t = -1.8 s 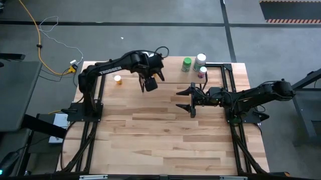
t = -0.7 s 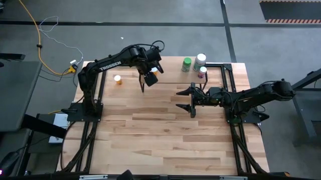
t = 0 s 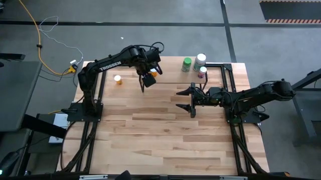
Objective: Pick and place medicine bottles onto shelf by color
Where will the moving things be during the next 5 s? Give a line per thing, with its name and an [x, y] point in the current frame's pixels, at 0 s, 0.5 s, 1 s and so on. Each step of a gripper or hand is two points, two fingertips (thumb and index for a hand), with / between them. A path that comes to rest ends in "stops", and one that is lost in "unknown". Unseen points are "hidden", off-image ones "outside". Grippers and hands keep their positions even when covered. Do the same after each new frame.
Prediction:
robot's left gripper: [145, 73]/[148, 79] [145, 72]/[149, 79] [145, 72]/[148, 78] [145, 70]/[149, 77] [146, 71]/[149, 79] [154, 61]/[159, 68] [144, 85]/[147, 93] [132, 93]/[133, 101] [132, 92]/[133, 101] [132, 92]/[133, 101] [124, 84]/[129, 87]

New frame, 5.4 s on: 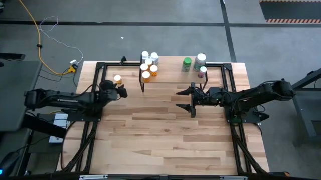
amber pill bottle with white cap: [118, 80] [118, 80] [118, 80] [117, 79] [116, 78] [117, 78] [120, 76] [122, 73] [123, 74] [137, 89] [158, 94]
robot's left gripper: [117, 84]/[124, 85] [115, 83]/[122, 84] [114, 81]/[121, 81] [114, 79]/[121, 78] [113, 79]/[120, 78] [114, 79]/[120, 78] [121, 77]/[126, 77] [121, 70]/[126, 71] [123, 70]/[127, 72] [138, 85]/[142, 90] [158, 89]/[163, 94]

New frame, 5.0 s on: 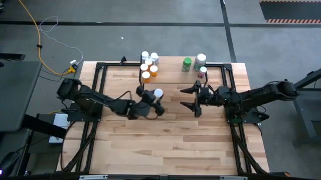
amber pill bottle with white cap: [158, 94] [159, 82] [158, 78] [158, 77] [160, 76] stops
robot's left gripper: [158, 89]/[163, 94] [158, 78]/[163, 81] [156, 75]/[161, 77] [157, 75]/[162, 78] [158, 74]/[164, 77] [162, 74]/[167, 77] [161, 74]/[166, 77] [160, 73]/[167, 78] [161, 71]/[168, 76] [156, 78]/[163, 86] [136, 94]/[139, 100]

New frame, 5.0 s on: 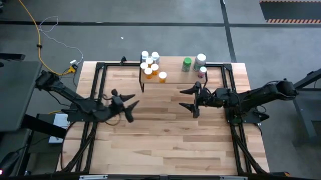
robot's left gripper: [136, 94]/[139, 100] [132, 99]/[132, 99] stops
robot's right gripper: [179, 103]/[180, 92] [167, 90]/[168, 89] [166, 83]/[166, 83] [163, 82]/[163, 82] [163, 80]/[163, 80] [163, 78]/[163, 78] [166, 80]/[166, 80] [168, 75]/[168, 75] [162, 74]/[162, 74] stops

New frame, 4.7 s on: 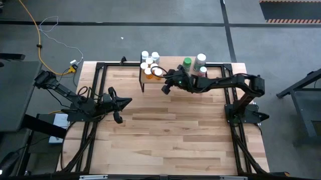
robot's left gripper: [132, 99]/[132, 99] [132, 99]/[132, 99] [132, 99]/[132, 99] [132, 99]/[132, 99] [132, 97]/[132, 97] [133, 100]/[133, 100] [133, 95]/[133, 95] [127, 95]/[127, 95] [125, 96]/[125, 96] [126, 101]/[126, 101] [126, 101]/[126, 101]
robot's right gripper: [164, 75]/[164, 75] [162, 76]/[162, 76] [163, 81]/[163, 81] [174, 96]/[174, 96] [183, 101]/[183, 101] [183, 101]/[183, 101] [183, 102]/[183, 102] [183, 102]/[183, 102] [183, 102]/[183, 102] [185, 103]/[185, 103] [188, 101]/[188, 101]

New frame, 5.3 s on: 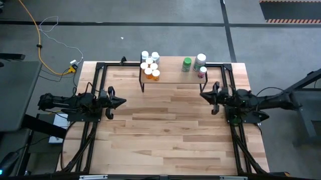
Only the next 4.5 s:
human hand: outside outside outside outside outside outside outside [3, 176]/[6, 170] [9, 172]/[12, 166] [17, 167]/[19, 161]

